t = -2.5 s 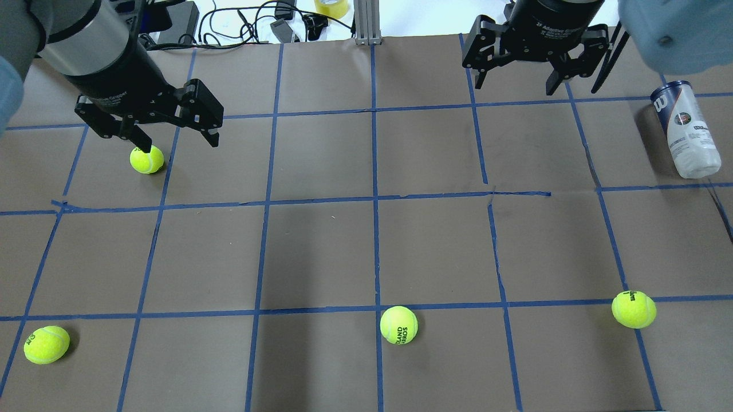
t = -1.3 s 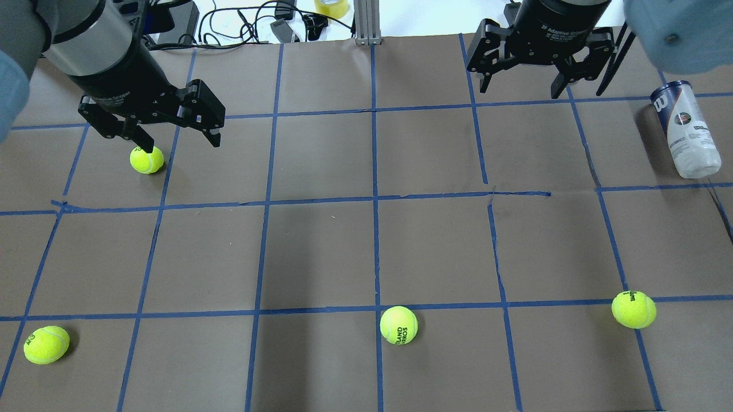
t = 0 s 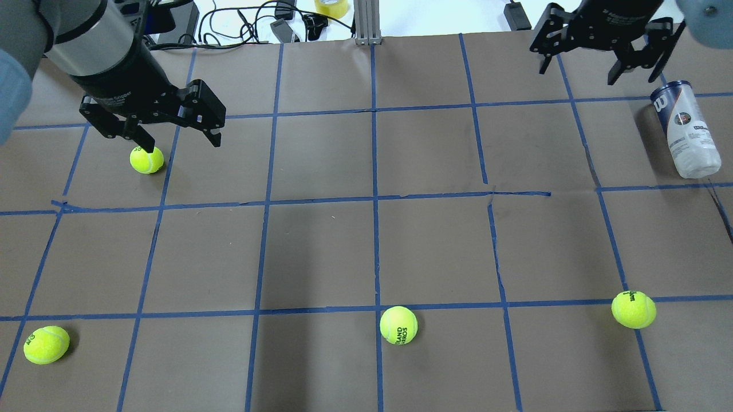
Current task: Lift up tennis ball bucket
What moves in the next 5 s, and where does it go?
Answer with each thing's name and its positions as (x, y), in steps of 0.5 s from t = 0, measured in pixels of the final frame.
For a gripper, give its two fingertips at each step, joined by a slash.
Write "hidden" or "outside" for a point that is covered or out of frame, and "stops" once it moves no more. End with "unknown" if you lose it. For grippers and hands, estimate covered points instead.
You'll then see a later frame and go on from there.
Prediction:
white and navy tennis ball can: (686, 129) (686, 129) (686, 129) (686, 129) (686, 129) (686, 129) (686, 129) (687, 126) (643, 102) (539, 82) (451, 90)
robot's right gripper: (547, 70)/(609, 80) (620, 81)/(676, 92) (662, 94)/(711, 100) (667, 120)/(712, 119) (673, 128)/(718, 125) (672, 138)/(714, 136) (668, 146)/(707, 145) (672, 144)/(701, 143) (635, 121)/(661, 114) (535, 105)/(554, 88) (452, 115)/(458, 91)

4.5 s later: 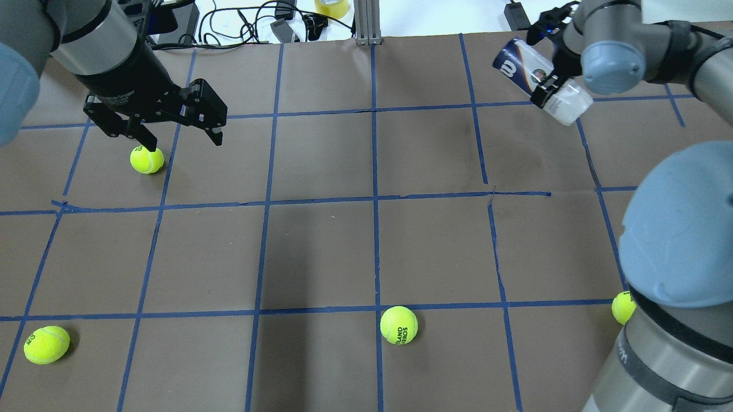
white and navy tennis ball can: (543, 81) (455, 89) (387, 97) (340, 111) (327, 127) (322, 136) stops
robot's left gripper: (158, 147)/(218, 140) (156, 146)/(217, 139) (150, 145)/(211, 138) (147, 144)/(208, 136) (146, 142)/(207, 135) (146, 142)/(206, 135) (139, 142)/(200, 134) (134, 144)/(194, 135) (141, 133)/(198, 124) (176, 118)/(225, 106) (223, 116)/(263, 103)
robot's right gripper: (541, 106)/(560, 89) (456, 114)/(462, 91) (404, 110)/(404, 85) (357, 125)/(355, 99) (343, 144)/(342, 117) (341, 151)/(339, 118) (346, 130)/(344, 93) (409, 82)/(414, 41) (485, 59)/(503, 17) (490, 69)/(530, 37) (487, 69)/(545, 61)

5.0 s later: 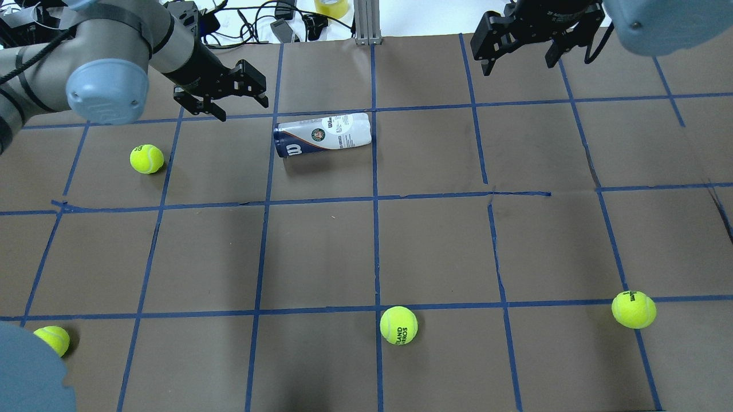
white and navy tennis ball can: (323, 134) (323, 134) (323, 134) (323, 134) (323, 134) (323, 134) (324, 134) (324, 134) (312, 121) (300, 108) (293, 101)
robot's left gripper: (225, 117)/(264, 104) (242, 125)/(274, 111) (254, 139)/(282, 125) (259, 143)/(286, 128) (269, 139)/(293, 120) (275, 143)/(299, 123) (281, 149)/(302, 131) (291, 143)/(300, 136) (295, 125)/(296, 124) (292, 93)/(292, 93) (290, 82)/(290, 82)
robot's right gripper: (487, 71)/(545, 64) (490, 81)/(551, 86) (491, 84)/(551, 90) stops

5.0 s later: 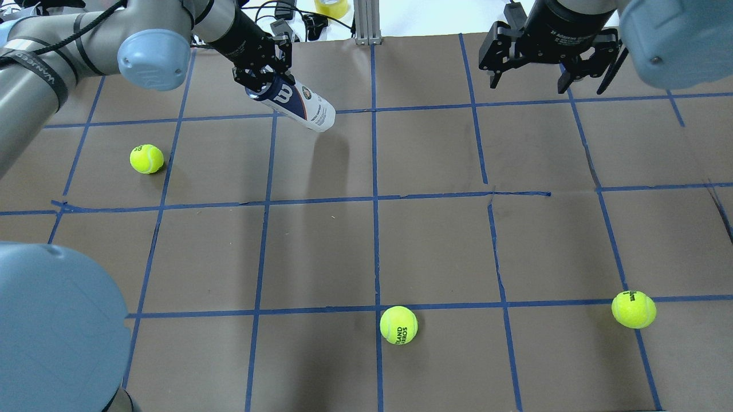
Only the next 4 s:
white and navy tennis ball can: (292, 101) (297, 114) (301, 128) stops
robot's left gripper: (291, 82)/(291, 82) (302, 98)/(302, 98) (308, 112)/(308, 112) (307, 119)/(316, 118) (293, 111)/(331, 108) (256, 83)/(306, 81) (177, 92)/(237, 91) (139, 112)/(198, 111) (151, 125)/(208, 122)

